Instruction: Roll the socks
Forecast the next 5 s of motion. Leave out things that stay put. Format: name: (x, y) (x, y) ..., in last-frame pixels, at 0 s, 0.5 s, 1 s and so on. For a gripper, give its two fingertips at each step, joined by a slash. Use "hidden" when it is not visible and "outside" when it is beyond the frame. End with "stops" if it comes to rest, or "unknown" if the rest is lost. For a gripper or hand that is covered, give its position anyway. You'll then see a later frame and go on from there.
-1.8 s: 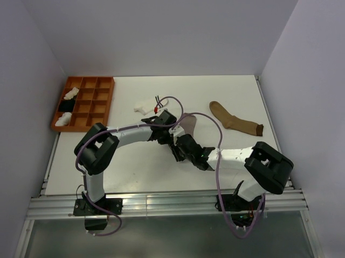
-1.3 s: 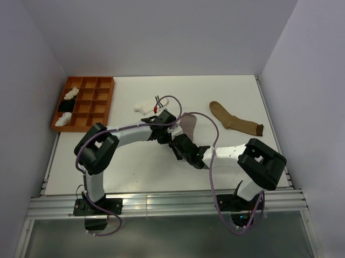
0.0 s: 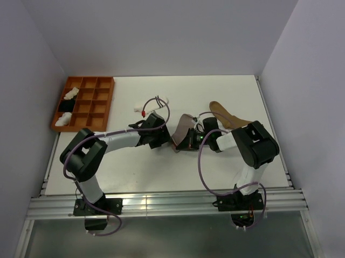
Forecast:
taupe sock: (182, 133) (182, 133) (182, 133) (182, 133) (182, 133) (182, 133) (180, 133) (178, 133) (174, 136) stops
robot's left gripper: (161, 145)/(172, 140) (167, 143)/(172, 140) (169, 142)/(171, 141) (168, 142)/(170, 142) (167, 143)/(169, 142) (167, 143)/(169, 142) (167, 143)/(169, 142) (162, 145)/(169, 143) (153, 142)/(164, 136) (156, 147)/(165, 142) (159, 147)/(166, 143)
robot's right gripper: (177, 148)/(177, 148) (177, 147)/(177, 147) (177, 144)/(179, 144) (171, 146)/(176, 143) (171, 154)/(176, 150) (171, 152)/(176, 148) (171, 152)/(175, 149) (173, 150)/(173, 150) (172, 150)/(172, 150) (169, 151)/(169, 151) (169, 151)/(169, 151)

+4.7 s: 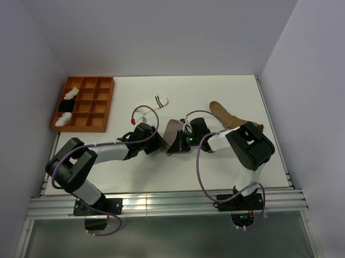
robot's left gripper: (158, 148)/(166, 143) (160, 146)/(166, 143) (163, 143)/(164, 143) (164, 143)/(166, 142) (164, 143)/(165, 142) (164, 143)/(165, 142) (164, 143)/(165, 142) (164, 143)/(165, 142) (153, 147)/(164, 142) stops

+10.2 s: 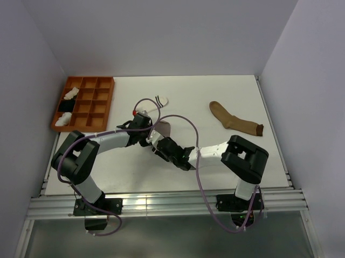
robot's left gripper: (156, 143)/(156, 143) (151, 143)/(157, 141) (153, 135)/(155, 134) (156, 133)/(156, 133) (156, 133)/(157, 133) (157, 133)/(157, 133) (156, 133)/(157, 133) (158, 134)/(160, 134) (157, 134)/(162, 133) (146, 131)/(157, 126) (143, 144)/(150, 137)
robot's right gripper: (163, 151)/(167, 146) (163, 150)/(163, 150) (161, 152)/(161, 152) (160, 152)/(160, 152) (161, 150)/(161, 150) (162, 145)/(162, 145) stops

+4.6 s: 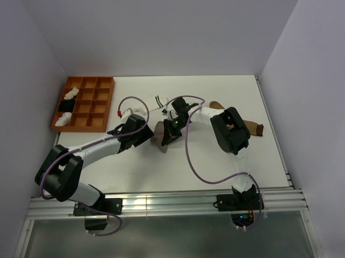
taupe sock: (160, 137) (159, 137) (158, 137) (158, 137) (161, 136) (165, 136) (167, 135) (167, 135) (168, 134) (164, 137) (162, 139)
robot's left gripper: (144, 139)/(153, 133) (144, 141)/(151, 134) (147, 142)/(150, 137) (147, 142)/(151, 138) (153, 136)/(154, 135) (154, 135)/(156, 134) (155, 137)/(157, 136) (156, 137)/(158, 136) (156, 136)/(158, 135) (148, 135)/(158, 131) (141, 138)/(150, 132)
robot's right gripper: (164, 145)/(164, 145) (162, 145)/(162, 145) (161, 145)/(161, 145) (160, 145)/(160, 145) (162, 145)/(165, 144) (162, 152)/(169, 146) (156, 148)/(163, 141) (158, 148)/(165, 141) (165, 143)/(165, 143) (162, 145)/(163, 144) (161, 147)/(162, 146)

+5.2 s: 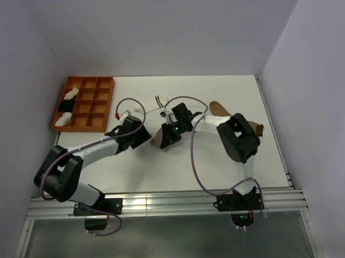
robot's left gripper: (142, 141)/(151, 136) (150, 144)/(159, 138) (152, 144)/(159, 138) (153, 143)/(159, 138) (156, 141)/(158, 139) (156, 140)/(158, 138) (157, 140)/(159, 139) (157, 140)/(159, 138) (157, 140)/(159, 138) (152, 141)/(160, 136) (143, 144)/(153, 136)
robot's right gripper: (162, 147)/(163, 147) (163, 147)/(164, 147) (162, 146)/(163, 146) (163, 145)/(163, 145) (165, 143)/(169, 143) (162, 147)/(169, 141) (159, 145)/(165, 139) (159, 147)/(166, 140) (160, 146)/(166, 141) (163, 143)/(164, 142) (162, 144)/(163, 143)

